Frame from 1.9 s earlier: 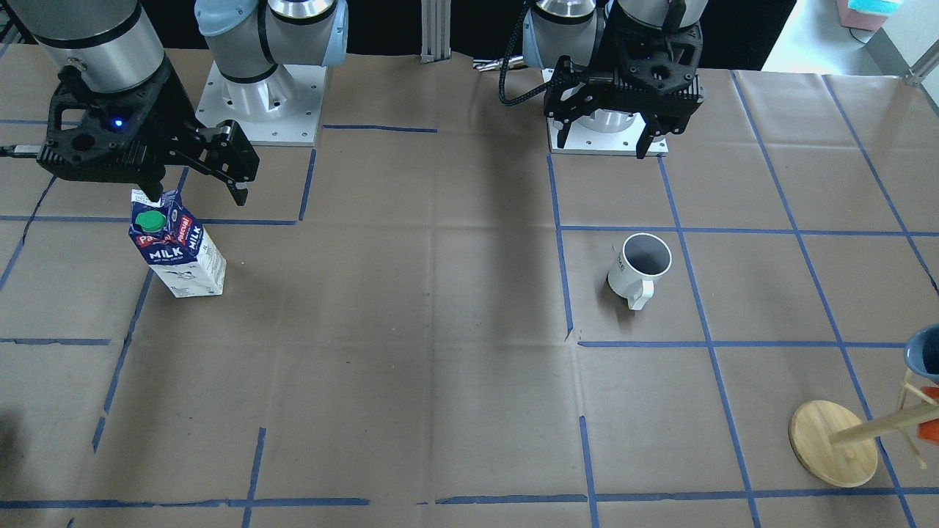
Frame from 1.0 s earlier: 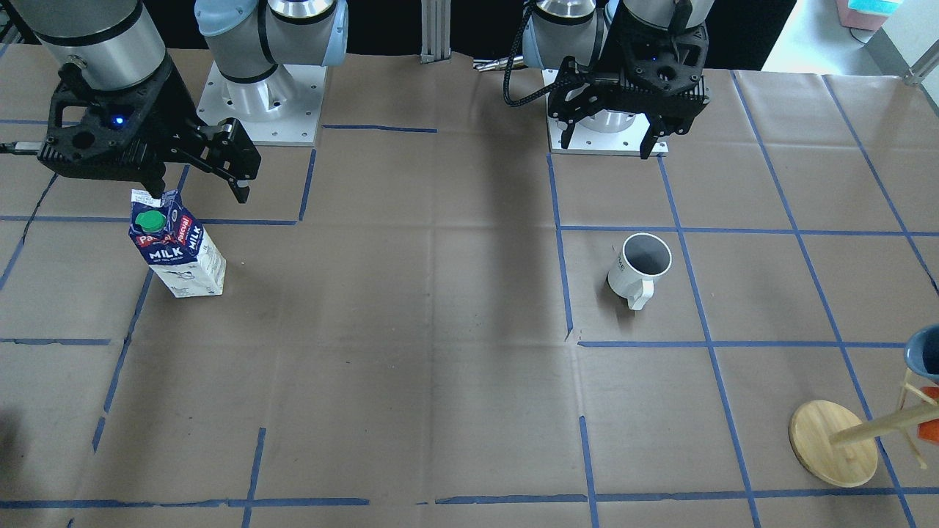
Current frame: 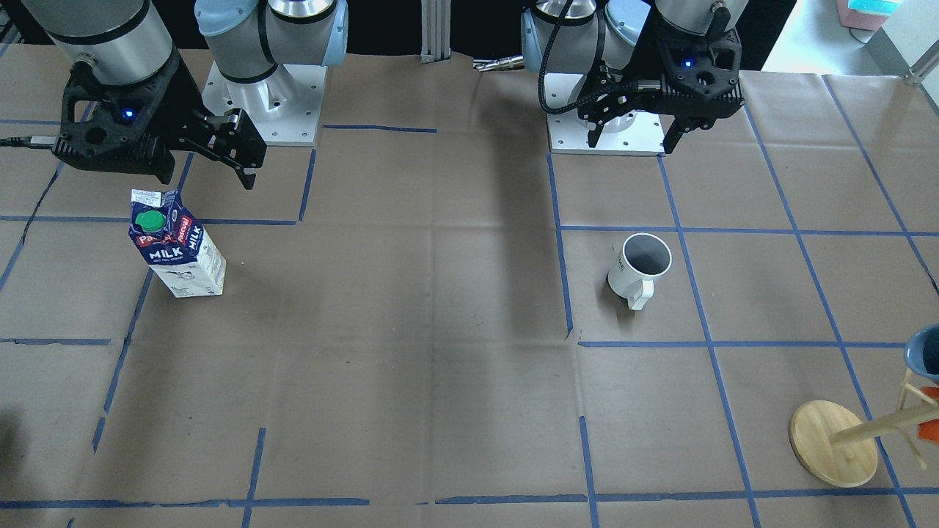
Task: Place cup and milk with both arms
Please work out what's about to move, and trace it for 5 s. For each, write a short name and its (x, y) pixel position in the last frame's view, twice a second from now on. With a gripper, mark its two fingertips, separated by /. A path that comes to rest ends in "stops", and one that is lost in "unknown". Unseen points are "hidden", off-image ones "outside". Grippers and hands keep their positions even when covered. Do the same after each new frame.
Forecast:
white mug: (640, 270) (640, 270) (640, 270) (640, 270) (640, 270) (640, 270) (640, 270) (640, 270) (640, 270) (638, 279) (612, 314)
robot's left gripper: (662, 150)/(592, 145) (676, 144)/(609, 140) (725, 156)/(662, 147) (768, 161)/(711, 155) (776, 208)/(722, 201) (740, 253)/(686, 243) (713, 262)/(663, 252) (697, 262)/(649, 253) (684, 262)/(646, 256) (667, 265)/(663, 264) (653, 293)/(652, 293)

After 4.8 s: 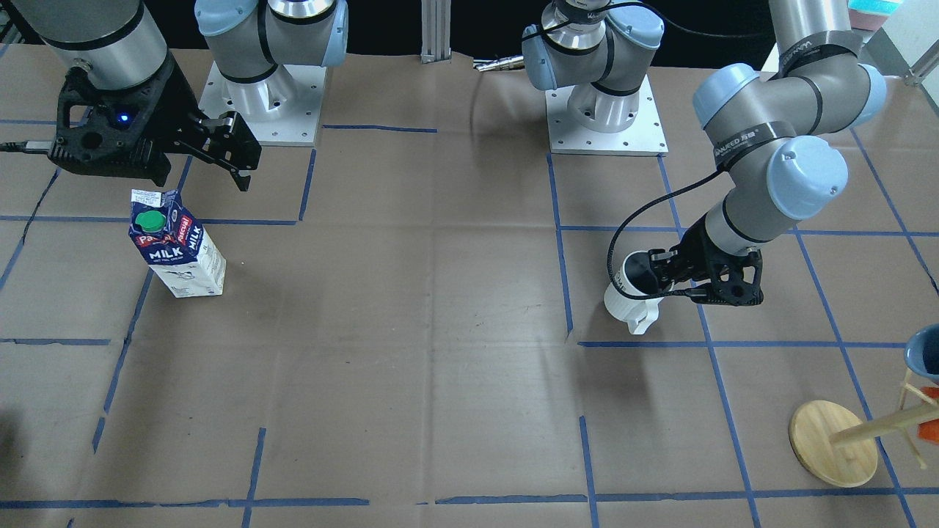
white mug: (635, 292) (570, 353) (506, 412) (456, 429) (458, 423) (461, 415) stops
robot's left gripper: (666, 279)/(664, 279) (619, 326)/(616, 326) (545, 394)/(543, 394) (486, 422)/(484, 422) (487, 403)/(484, 403) (499, 395)/(477, 395) (554, 332)/(488, 331) (636, 188)/(559, 185) (661, 95)/(585, 91) (673, 101)/(600, 99) (677, 109)/(603, 107)
robot's right gripper: (244, 185)/(168, 180) (243, 185)/(167, 181) (243, 185)/(167, 180) (246, 187)/(170, 182) (245, 190)/(170, 187) (246, 190)/(171, 187) (204, 183)/(128, 181) (146, 165)/(72, 170) (163, 191)/(95, 198) (190, 217)/(128, 224) (192, 226)/(131, 232)

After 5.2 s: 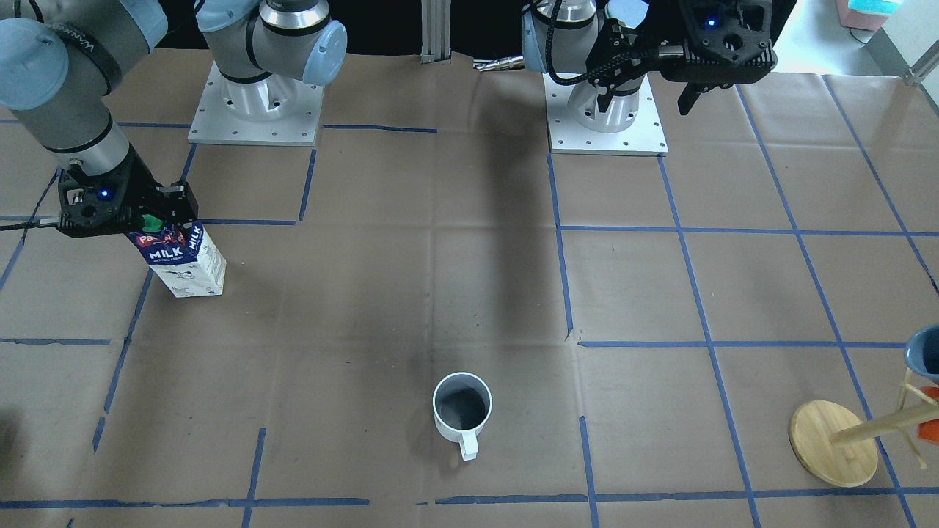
blue and white milk carton: (178, 248) (156, 260) (138, 277) (127, 303) (228, 352) (334, 402) (390, 428) stops
robot's left gripper: (677, 110)/(603, 108) (678, 108)/(603, 106) (676, 106)/(602, 104) (675, 105)/(602, 104) (676, 105)/(603, 103) (677, 103)/(604, 101) (682, 102)/(608, 100) (683, 102)/(609, 100) (683, 99)/(609, 96) (684, 96)/(613, 95) (693, 95)/(624, 94)
robot's right gripper: (188, 232)/(137, 238) (161, 240)/(131, 243) (121, 248)/(87, 251) (137, 299)/(98, 302) (262, 379)/(220, 380) (379, 428)/(340, 426) (395, 430)/(359, 426) (409, 425)/(370, 422) (421, 426)/(351, 420) (365, 399)/(286, 403) (287, 329)/(206, 333)

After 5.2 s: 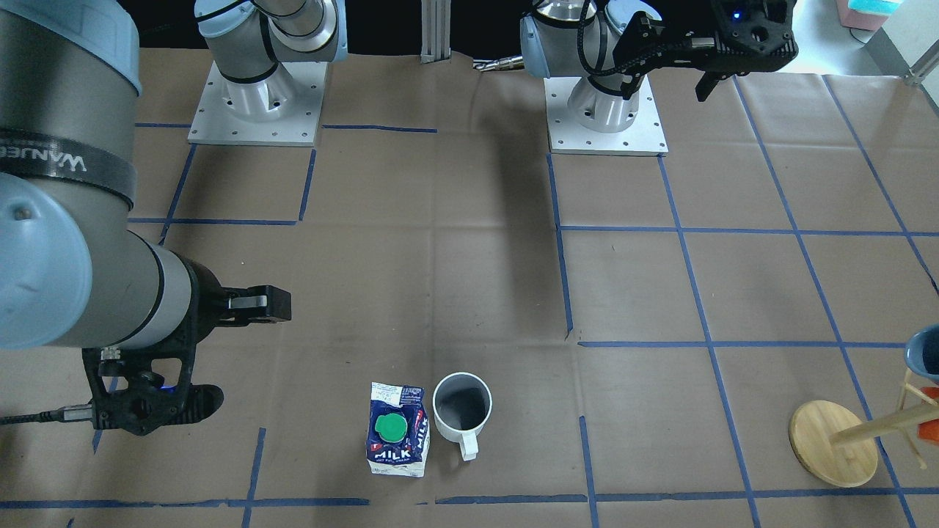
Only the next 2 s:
robot's right gripper: (271, 314)/(191, 318) (256, 245)/(182, 246) (254, 200)/(180, 197) (256, 181)/(184, 172) (256, 186)/(184, 175)

